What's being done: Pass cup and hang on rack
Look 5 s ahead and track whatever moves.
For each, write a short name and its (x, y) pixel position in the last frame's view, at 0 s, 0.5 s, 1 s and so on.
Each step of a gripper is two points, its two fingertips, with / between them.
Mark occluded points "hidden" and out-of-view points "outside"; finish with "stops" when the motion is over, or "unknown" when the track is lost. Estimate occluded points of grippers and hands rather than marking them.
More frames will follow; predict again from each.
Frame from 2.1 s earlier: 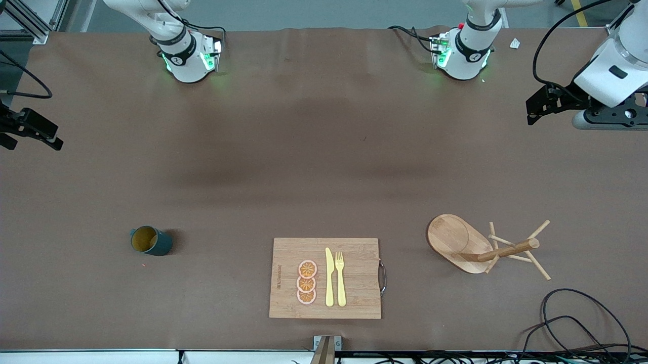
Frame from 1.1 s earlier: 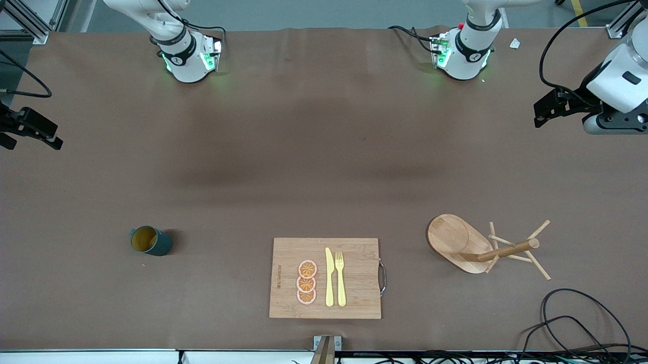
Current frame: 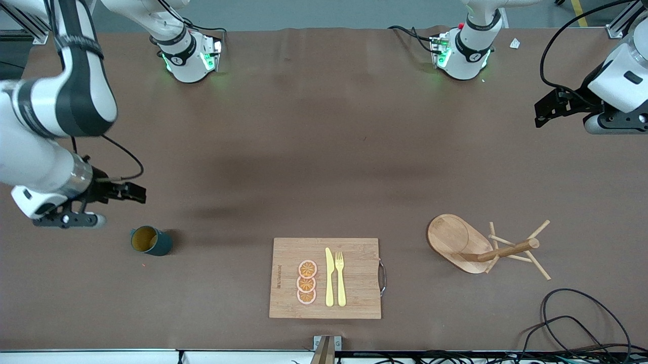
dark teal cup: (151, 241) (151, 241) (152, 242) (155, 244) (157, 247) (212, 233) (273, 215) (329, 196) (360, 186) stops
robot's left gripper: (538, 124)/(582, 124) (539, 124)/(583, 124) (540, 120)/(584, 120) (540, 119)/(585, 119) (540, 117)/(584, 117) (540, 118)/(585, 118) (524, 139)/(566, 141) (519, 141)/(560, 144) (511, 147)/(551, 148) (487, 147)/(526, 143) (457, 148)/(494, 138)
robot's right gripper: (107, 199)/(142, 199) (134, 226)/(164, 226) (145, 236)/(174, 236) (156, 239)/(168, 239) (160, 246)/(161, 246) (209, 236)/(210, 236) (289, 207)/(290, 208) (341, 192)/(342, 192) (366, 185)/(367, 185) (361, 181)/(373, 186) (323, 188)/(351, 196)

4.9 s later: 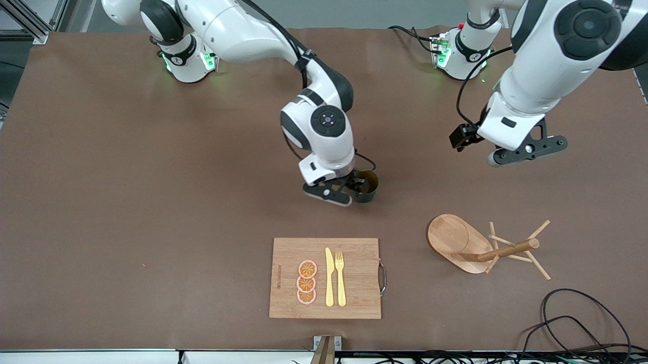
dark teal cup: (364, 185) (364, 185) (364, 185) (364, 185) (364, 185) (364, 185) (364, 185) (364, 186) (361, 191) (361, 204) (379, 213)
robot's left gripper: (459, 148)/(497, 139) (408, 147)/(443, 134) (366, 153)/(394, 135) (347, 155)/(370, 136) (341, 160)/(362, 144) (341, 169)/(362, 154) (347, 176)/(364, 164) (350, 177)/(360, 171) (350, 179)/(355, 175) (349, 196)/(354, 192) (367, 201)/(372, 196)
robot's right gripper: (329, 186)/(356, 194) (231, 223)/(264, 228) (126, 231)/(163, 236) (66, 199)/(103, 205) (31, 160)/(73, 165) (16, 144)/(60, 149) (13, 142)/(58, 146) (14, 141)/(58, 145) (8, 139)/(54, 143) stops

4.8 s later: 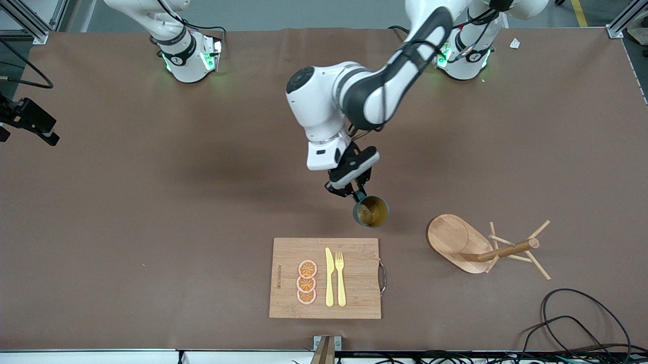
dark teal cup: (371, 211) (392, 215) (413, 221) (437, 228) (456, 231) (470, 231) (483, 234) (490, 236) (492, 236) stops
robot's left gripper: (358, 199)/(363, 195) (387, 205)/(392, 200) (416, 214)/(419, 207) (453, 228)/(453, 219) (471, 228)/(471, 221) (485, 228)/(485, 221) (499, 232)/(498, 225) (507, 234)/(506, 227) (509, 235)/(508, 227) stops
robot's right gripper: (8, 138)/(54, 142) (9, 138)/(55, 142) (8, 138)/(54, 142) (8, 137)/(54, 141) (8, 137)/(54, 141) (13, 132)/(59, 136) (20, 130)/(64, 133) stops

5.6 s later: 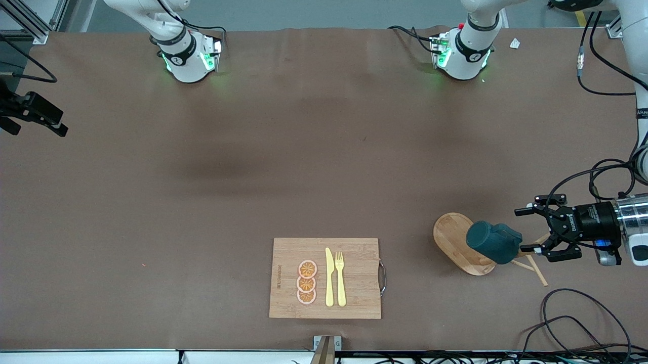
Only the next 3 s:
robot's left gripper: (521, 248)/(516, 215) (485, 223)/(492, 194) (464, 193)/(492, 173) (507, 150)/(552, 149) (550, 122)/(597, 122) stops

